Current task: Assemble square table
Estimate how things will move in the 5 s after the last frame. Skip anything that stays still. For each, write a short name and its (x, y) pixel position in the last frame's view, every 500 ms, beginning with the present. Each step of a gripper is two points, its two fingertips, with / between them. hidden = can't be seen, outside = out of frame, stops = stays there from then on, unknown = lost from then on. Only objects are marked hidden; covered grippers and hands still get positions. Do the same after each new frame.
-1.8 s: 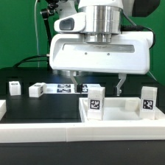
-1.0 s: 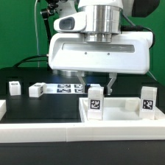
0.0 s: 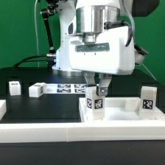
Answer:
gripper: (93, 93)/(100, 95) (97, 93)/(99, 95) (100, 93)/(99, 95) (96, 92)/(101, 97) (91, 94)/(107, 99) (87, 94)/(112, 98) (82, 94)/(113, 97) (81, 95)/(111, 97) (89, 95)/(103, 96) (89, 95)/(101, 97) (90, 94)/(96, 96)

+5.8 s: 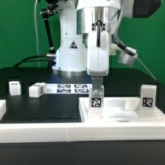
gripper: (97, 94)/(97, 96) (96, 94)/(98, 97) (92, 93)/(107, 98) (96, 89)/(110, 92) (99, 88)/(113, 90) (103, 88)/(112, 91) (104, 89)/(112, 92) (107, 93)/(114, 97) (99, 94)/(103, 95) (100, 96)/(105, 97) (101, 97)/(106, 98)

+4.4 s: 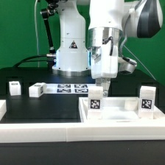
white square tabletop: (119, 113) (119, 113) (117, 113) (115, 113) (113, 112) (110, 112) (106, 111) (102, 110) (96, 108) (96, 106) (100, 105)
white table leg: (95, 103) (95, 103) (94, 103) (93, 102) (91, 101) (88, 101) (85, 101) (92, 101) (104, 101) (112, 98) (126, 96)
white table leg: (147, 103) (147, 103) (145, 102) (144, 101) (142, 100) (139, 100) (135, 99) (132, 96) (128, 90) (124, 87) (121, 85)
gripper: (99, 95)/(103, 96) (101, 97)/(106, 98) (96, 99)/(101, 101) (93, 104)/(98, 107) (93, 107)/(93, 107) (84, 107)/(85, 107) (84, 106)/(84, 107) (78, 106)/(79, 106) (64, 106)/(66, 107) (63, 106)/(65, 107) (68, 107)/(70, 107)

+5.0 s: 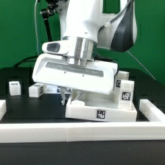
white square tabletop: (100, 105) (99, 103) (98, 101) (97, 101) (93, 99) (92, 98) (95, 99) (112, 100) (116, 102) (114, 106) (111, 110)
white table leg: (126, 96) (127, 94) (129, 92) (130, 90) (126, 89) (123, 87) (119, 87) (132, 88) (135, 89) (133, 89) (131, 89)
white table leg: (121, 85) (114, 83) (108, 82) hidden hidden (84, 81) (77, 83) (86, 85) (87, 86) (88, 86) (89, 86)
gripper: (68, 107)/(70, 107) (67, 105)/(69, 106) (71, 106)/(73, 106) (77, 106)/(79, 106) (87, 104)/(89, 104) (95, 103)/(96, 104) (109, 103)/(109, 103) (130, 104)/(129, 105) (135, 106)/(134, 107) (135, 105)/(133, 107) (139, 95)/(133, 103)

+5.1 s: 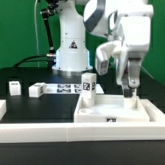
gripper: (136, 89)/(131, 98) (100, 58)/(102, 70) (88, 60)/(98, 71) (42, 63)/(66, 70) (34, 64)/(63, 69) (9, 67)/(37, 71) (7, 70)/(31, 71) (10, 72)/(30, 73) (10, 73)/(29, 75) (18, 77)/(38, 79) (25, 80)/(46, 81)

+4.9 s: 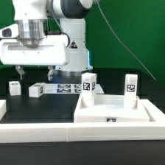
white table leg: (38, 90) (38, 90) (38, 90) (38, 90) (38, 90) (38, 90) (38, 90) (39, 90) (38, 85) (38, 78) (37, 78)
gripper: (21, 79)/(42, 80) (29, 81)/(49, 81) (27, 82)/(46, 82) (25, 84)/(43, 85) (24, 87)/(43, 87) (27, 88)/(45, 88) (26, 92)/(44, 93) (32, 93)/(41, 93) (31, 90)/(40, 91) (29, 79)/(39, 79) (30, 79)/(40, 79)

